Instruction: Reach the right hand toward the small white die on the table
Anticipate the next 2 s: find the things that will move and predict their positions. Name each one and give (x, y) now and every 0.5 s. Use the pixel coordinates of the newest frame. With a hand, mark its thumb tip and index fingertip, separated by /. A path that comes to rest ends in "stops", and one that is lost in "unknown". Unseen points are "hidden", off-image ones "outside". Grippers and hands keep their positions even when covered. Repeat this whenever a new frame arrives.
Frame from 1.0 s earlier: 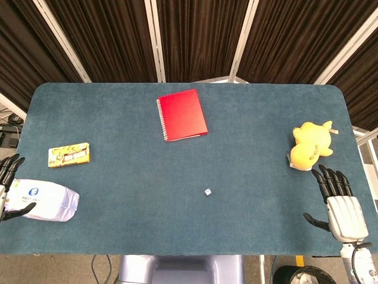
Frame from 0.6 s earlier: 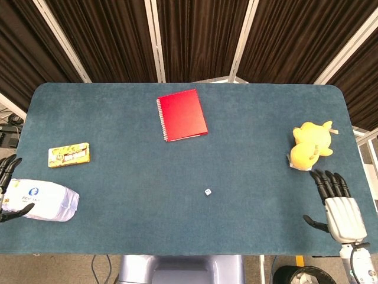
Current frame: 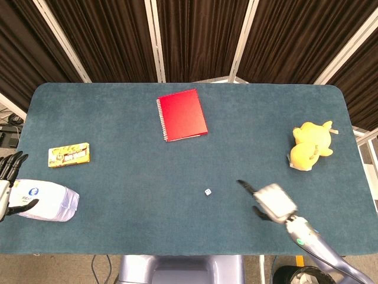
right robot hand: (253, 206)/(238, 180) (223, 207)/(203, 187) (225, 209)/(206, 190) (226, 211)/(208, 191) (227, 214)/(208, 195)

